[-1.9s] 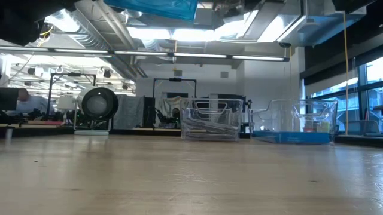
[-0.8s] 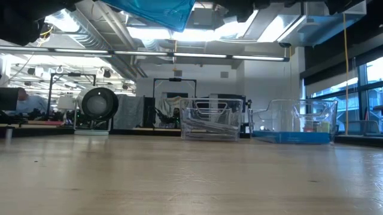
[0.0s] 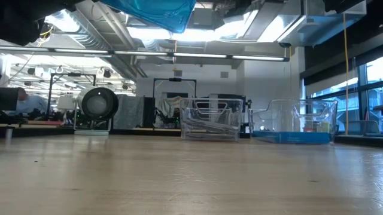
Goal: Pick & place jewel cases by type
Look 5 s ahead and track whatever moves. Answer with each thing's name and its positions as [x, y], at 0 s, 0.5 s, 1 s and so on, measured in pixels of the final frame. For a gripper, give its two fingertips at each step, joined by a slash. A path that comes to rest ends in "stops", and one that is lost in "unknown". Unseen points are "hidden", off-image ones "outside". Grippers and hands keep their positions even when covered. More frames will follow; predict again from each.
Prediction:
translucent blue jewel case: [151, 4] [150, 4] [152, 6] [154, 9] [169, 27] [232, 26] [272, 41] [286, 71] [280, 96] [280, 104] [280, 113]
robot's left gripper: outside outside outside outside outside [91, 4]/outside [92, 5]/outside [99, 12]/[105, 5] [100, 14]/[108, 8] stops
robot's right gripper: outside outside outside outside outside/[205, 1] [253, 7]/[254, 9] [288, 24]/[289, 25] [293, 46]/[294, 47] [284, 72]/[285, 73] [288, 80]/[289, 81] [286, 85]/[288, 87]

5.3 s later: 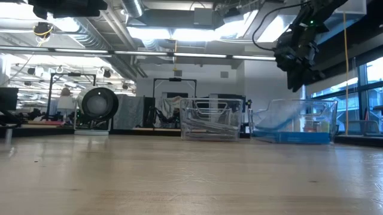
translucent blue jewel case: [280, 118] [290, 130] stops
robot's left gripper: [101, 15]/[108, 9] [101, 16]/[108, 9] [130, 10]/outside [132, 32]/[135, 24] [108, 59]/[109, 51] [105, 66]/[105, 58] stops
robot's right gripper: [289, 88]/[293, 91] [288, 82]/[292, 83] [276, 32]/[276, 39] [276, 43]/[274, 47] [279, 48]/[279, 52] [288, 48]/[287, 53] [292, 60]/[292, 63] [291, 65]/[292, 68] stops

